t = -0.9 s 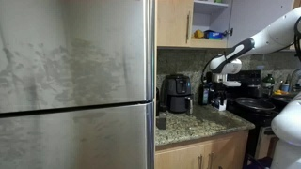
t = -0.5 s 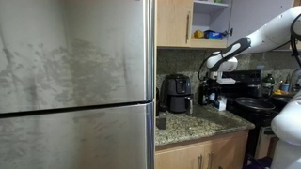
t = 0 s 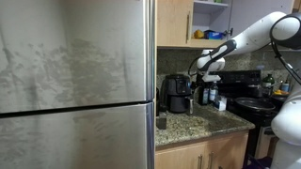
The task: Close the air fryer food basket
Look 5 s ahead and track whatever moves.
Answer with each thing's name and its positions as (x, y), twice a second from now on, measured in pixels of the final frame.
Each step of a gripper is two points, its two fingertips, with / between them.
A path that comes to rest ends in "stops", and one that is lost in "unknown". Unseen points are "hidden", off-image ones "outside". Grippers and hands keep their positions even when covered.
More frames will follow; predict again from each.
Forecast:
gripper: (202, 92)/(194, 93) (203, 100)/(195, 102) (202, 100)/(194, 102) (198, 100)/(190, 102) (196, 102)/(188, 104) (190, 100)/(183, 102) (189, 100)/(181, 102) (188, 99)/(180, 102) (186, 98)/(179, 102) (182, 98)/(175, 101) (183, 87)/(175, 88)

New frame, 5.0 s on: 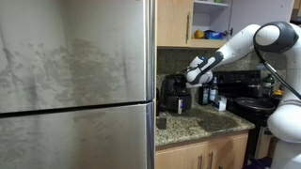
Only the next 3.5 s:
gripper: (183, 87)/(175, 88) (196, 94)/(187, 95) (196, 94)/(187, 95) (186, 99)/(177, 100) (185, 99)/(176, 99) (186, 99)/(177, 100) (187, 99)/(179, 100) (187, 100)/(179, 102)

